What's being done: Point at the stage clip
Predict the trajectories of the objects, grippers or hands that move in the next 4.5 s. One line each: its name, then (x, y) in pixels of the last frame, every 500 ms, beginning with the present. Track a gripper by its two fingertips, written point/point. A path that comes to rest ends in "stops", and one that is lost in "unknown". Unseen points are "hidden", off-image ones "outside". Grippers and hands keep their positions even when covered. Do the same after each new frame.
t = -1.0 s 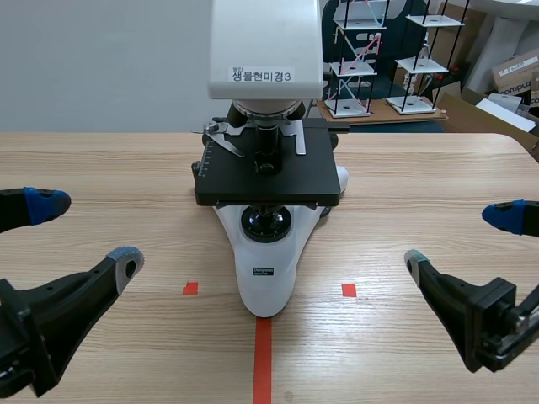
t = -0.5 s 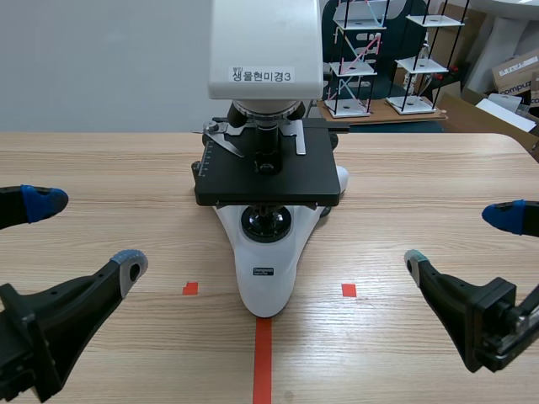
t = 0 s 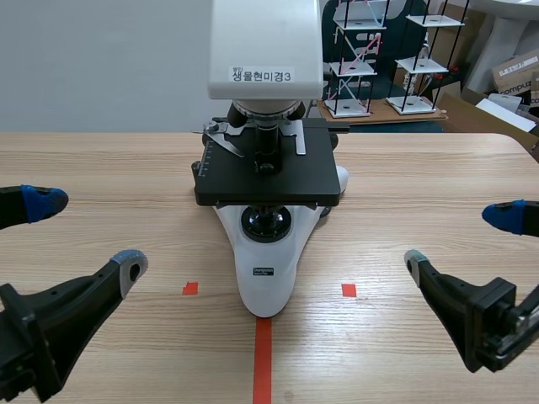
robot's left gripper: (65, 206)/(132, 254) (75, 237)/(75, 237) (66, 140)/(66, 140) (131, 137)/(131, 137) (159, 130)/(159, 130) (164, 137)/(164, 137) stops

